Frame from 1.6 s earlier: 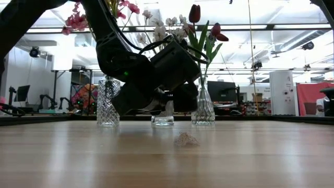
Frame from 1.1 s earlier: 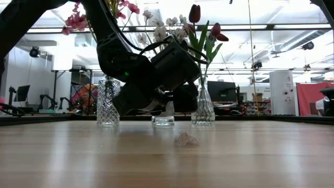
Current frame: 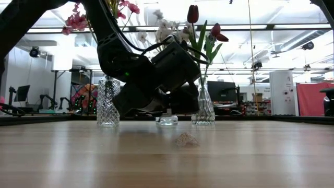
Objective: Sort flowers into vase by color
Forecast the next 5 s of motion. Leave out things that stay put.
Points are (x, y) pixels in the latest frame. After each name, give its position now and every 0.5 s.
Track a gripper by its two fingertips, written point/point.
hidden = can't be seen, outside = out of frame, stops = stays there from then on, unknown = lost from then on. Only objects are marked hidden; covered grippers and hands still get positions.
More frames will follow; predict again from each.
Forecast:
robot's left gripper: (158, 105)/(173, 104) (155, 103)/(175, 102) (154, 102)/(175, 101) (157, 105)/(177, 103) (155, 108)/(183, 106) (155, 106)/(181, 105) (154, 105)/(179, 104) (154, 105)/(176, 104) (156, 105)/(174, 104) (157, 105)/(175, 104) (164, 104)/(183, 102)

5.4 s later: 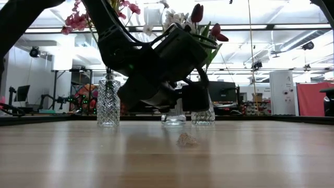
ribbed clear glass vase: (173, 100) (174, 100) (168, 100) (165, 100) (164, 100) (163, 100) (162, 100) (159, 99) (153, 99) (147, 99) (145, 98)
white flower bunch with green leaves: (172, 50) (172, 47) (168, 47) (166, 48) (165, 47) (162, 45) (160, 44) (159, 43) (155, 42) (152, 41) (155, 40)
robot's left gripper: (166, 103)/(185, 102) (166, 104)/(187, 103) (160, 103)/(181, 103) (156, 105)/(177, 105) (155, 107)/(176, 107) (154, 108)/(175, 107) (152, 109)/(173, 108) (149, 109)/(171, 108) (145, 109)/(166, 108) (136, 110)/(158, 110) (134, 109)/(156, 110)

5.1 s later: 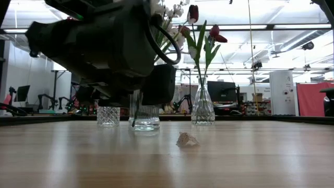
ribbed clear glass vase: (145, 98) (144, 97) (149, 96) (152, 96) (156, 96) (159, 96) (157, 97) stops
white flower bunch with green leaves: (156, 40) (159, 39) (166, 38) (165, 37) (169, 37) (173, 38) (169, 39) (166, 40) stops
single flower with dark stem: hidden hidden hidden hidden hidden (245, 13) (221, 12) (191, 10) (179, 10) (175, 10) (174, 12)
robot's left gripper: (134, 109)/(156, 110) (131, 108)/(154, 109) (139, 103)/(161, 107) (144, 102)/(167, 101) (148, 99)/(172, 97) (149, 101)/(173, 103) (147, 106)/(170, 106) (145, 111)/(167, 110) (144, 112)/(166, 111) stops

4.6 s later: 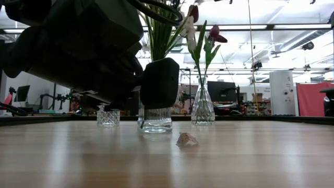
single flower with dark stem: (174, 10) (173, 13) (173, 15) (172, 16) (172, 18) (171, 20) (171, 22) (167, 26) (165, 29) stops
robot's left gripper: (144, 112)/(166, 112) (144, 113)/(166, 114) (144, 113)/(165, 114) (144, 113)/(165, 114) (144, 113)/(166, 114) (144, 113)/(166, 114) (143, 113)/(166, 114) (142, 119)/(166, 121) (143, 119)/(167, 120) (143, 116)/(167, 117) (143, 116)/(167, 118)
robot's right gripper: outside outside outside outside (172, 2)/(172, 3) (174, 9)/(174, 10) (175, 11)/(175, 12) (175, 11)/(176, 13) (175, 11)/(176, 15) (190, 0)/(191, 8) outside

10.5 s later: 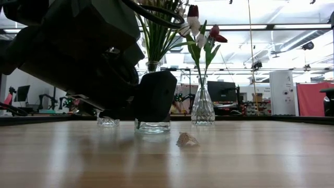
single flower with dark stem: (164, 29) (164, 29) (164, 29) (162, 31) (161, 33) stops
robot's left gripper: (144, 117)/(168, 119) (144, 117)/(168, 119) (144, 117)/(168, 119) (144, 117)/(168, 119) (144, 117)/(168, 119) (144, 117)/(168, 119) (144, 117)/(168, 118) (141, 111)/(164, 114) (141, 108)/(165, 110) (137, 103)/(162, 105) (131, 88)/(152, 89)
robot's right gripper: outside outside outside (162, 2)/(162, 2) (158, 11)/(159, 11) (161, 18)/(161, 18) (161, 8)/(163, 12) outside outside outside outside

